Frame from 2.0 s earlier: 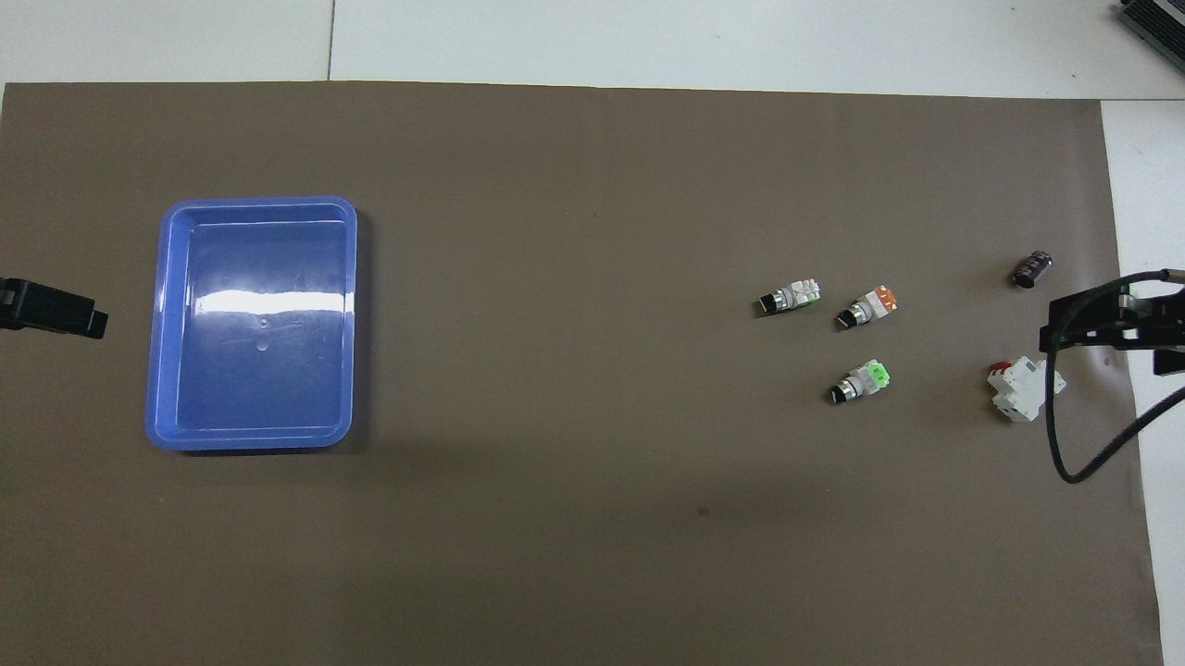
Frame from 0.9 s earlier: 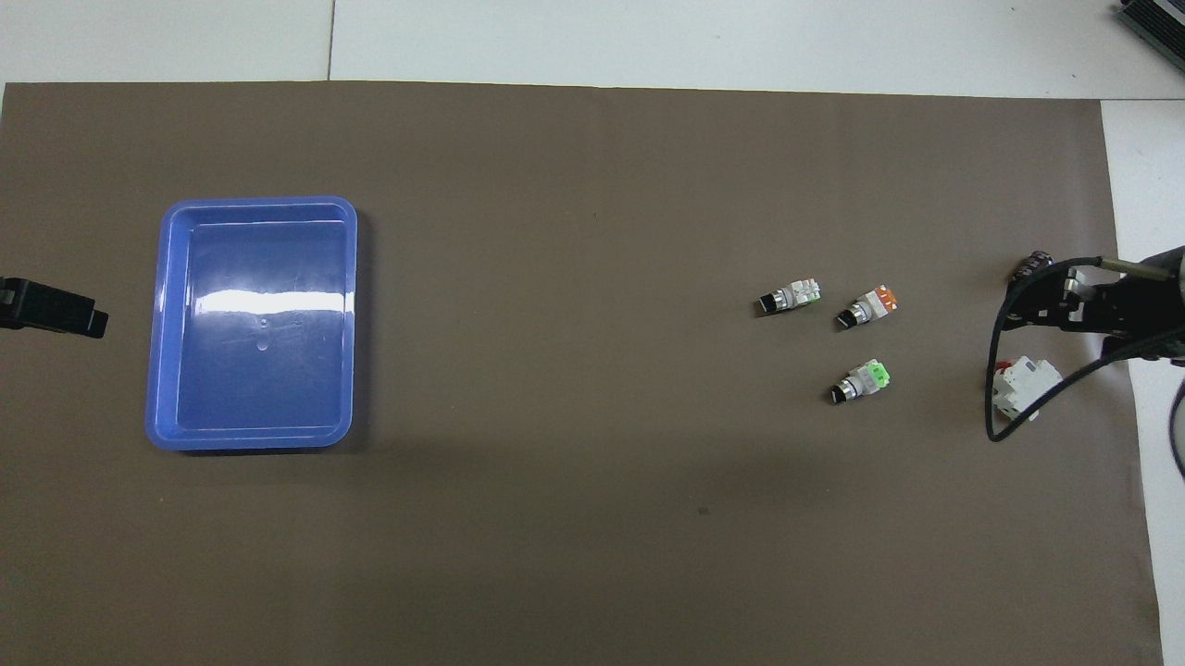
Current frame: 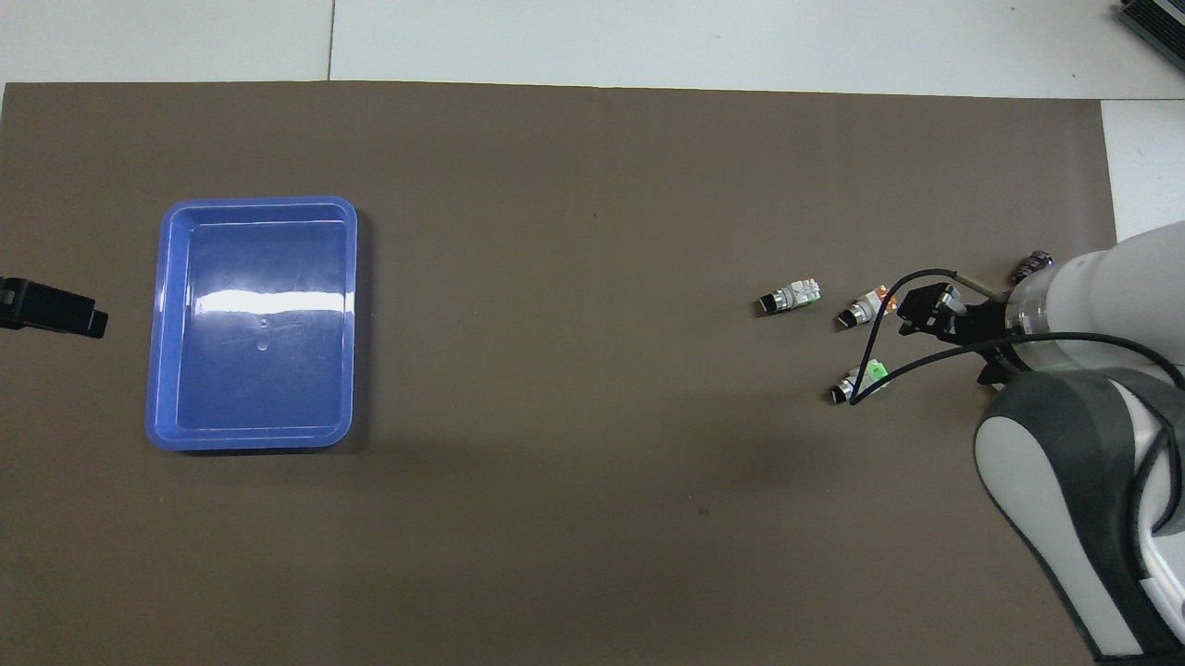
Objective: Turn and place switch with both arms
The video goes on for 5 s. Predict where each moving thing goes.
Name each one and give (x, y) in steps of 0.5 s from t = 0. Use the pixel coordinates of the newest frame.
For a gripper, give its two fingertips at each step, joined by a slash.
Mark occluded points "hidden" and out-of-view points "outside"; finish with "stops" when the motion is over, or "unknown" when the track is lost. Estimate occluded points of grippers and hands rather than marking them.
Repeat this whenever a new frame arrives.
green-backed rotary switch: (859, 383) (859, 383) (859, 383) (859, 383) (858, 384) (843, 379) (761, 352) (600, 344) (486, 360) (439, 372) (433, 378)
robot's left gripper: (92, 324)/outside (96, 324)/outside (98, 324)/outside (94, 321)/outside (93, 318)/outside (91, 318)/outside (91, 318)/outside (91, 319)/outside (117, 327)/(14, 310) (212, 333)/(142, 320) (298, 376)/(266, 353)
robot's right gripper: (968, 380)/(899, 334) (904, 396)/(851, 345) (909, 405)/(864, 353) (893, 408)/(853, 355) (873, 400)/(848, 366) (846, 388)/(831, 363) (734, 360)/(725, 326) (583, 379)/(580, 340) (471, 390)/(470, 346) (432, 406)/(431, 362) (433, 406)/(431, 361)

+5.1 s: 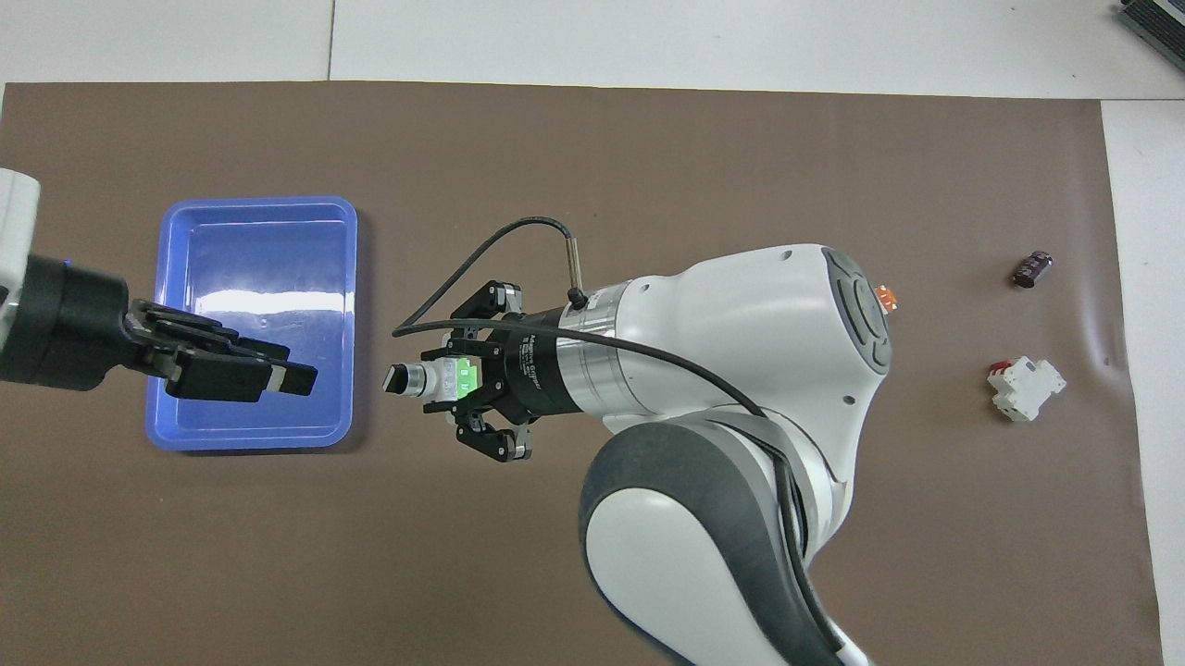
green-backed rotary switch: (431, 379) (431, 379) (431, 380) (432, 383) (435, 387) (437, 390) (441, 394) (444, 396) (446, 400) (445, 408) (419, 417)
robot's left gripper: (314, 379)/(289, 358) (395, 362)/(367, 343) (410, 384)/(386, 368) (397, 383)/(391, 379) (399, 384)/(392, 383) (400, 390)/(393, 395) (405, 390)/(400, 399) (406, 390)/(402, 401) (407, 389)/(404, 401) (420, 398)/(417, 410) (392, 413)/(388, 424)
robot's right gripper: (433, 406)/(431, 361) (433, 406)/(431, 362) (433, 407)/(431, 362) (435, 410)/(432, 366) (436, 412)/(434, 368) (438, 421)/(434, 376) (443, 424)/(439, 379) (444, 425)/(440, 380) (444, 427)/(439, 379) (453, 441)/(445, 370) (540, 485)/(507, 384)

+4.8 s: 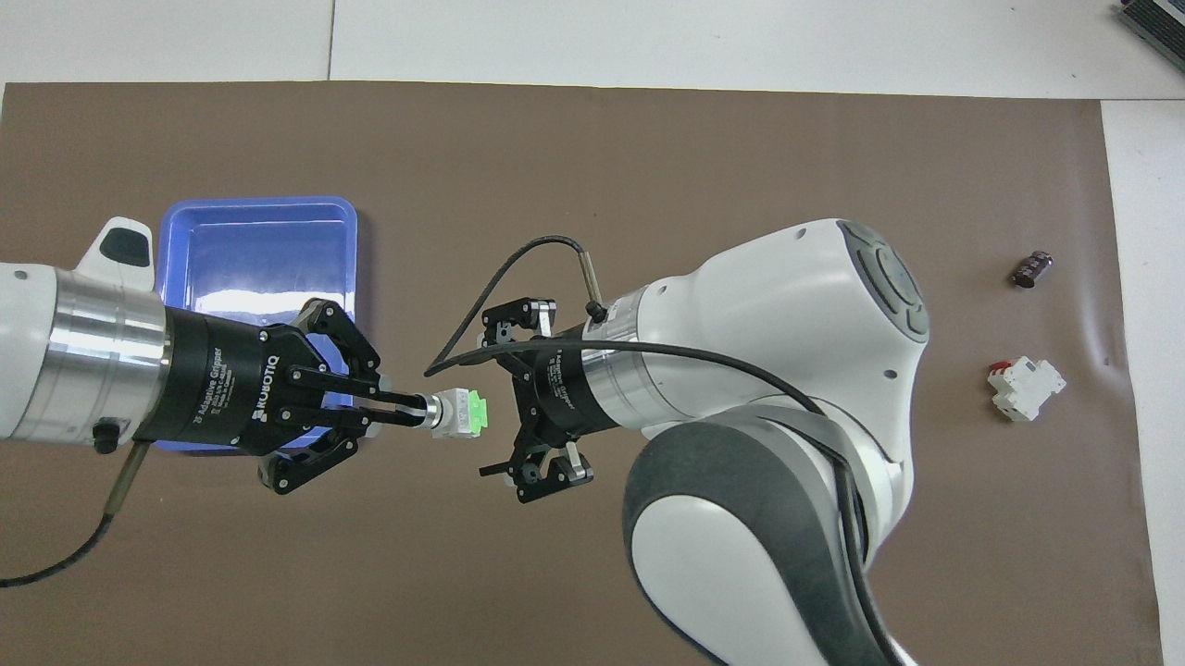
green-backed rotary switch: (442, 413) (395, 422) (316, 422) (281, 397) (284, 387) stops
robot's left gripper: (409, 401)/(406, 413) (363, 437)/(358, 446) (269, 418)/(264, 424) (258, 390)/(251, 393) (266, 385)/(259, 385) (273, 350)/(213, 347) (204, 322)/(114, 311) (135, 287)/(30, 270) (115, 301)/(7, 284) (108, 330)/(1, 318) (101, 340)/outside
robot's right gripper: (489, 467)/(470, 368) (631, 472)/(579, 380) (823, 376)/(748, 314) (1071, 313)/(980, 281) (1137, 315)/(1034, 289) (1137, 318)/(1033, 295) (1132, 316)/(1025, 297) (1133, 321)/(1026, 301) (1133, 332)/(1026, 312) (1125, 332)/(1019, 313) (1138, 331)/(1029, 313)

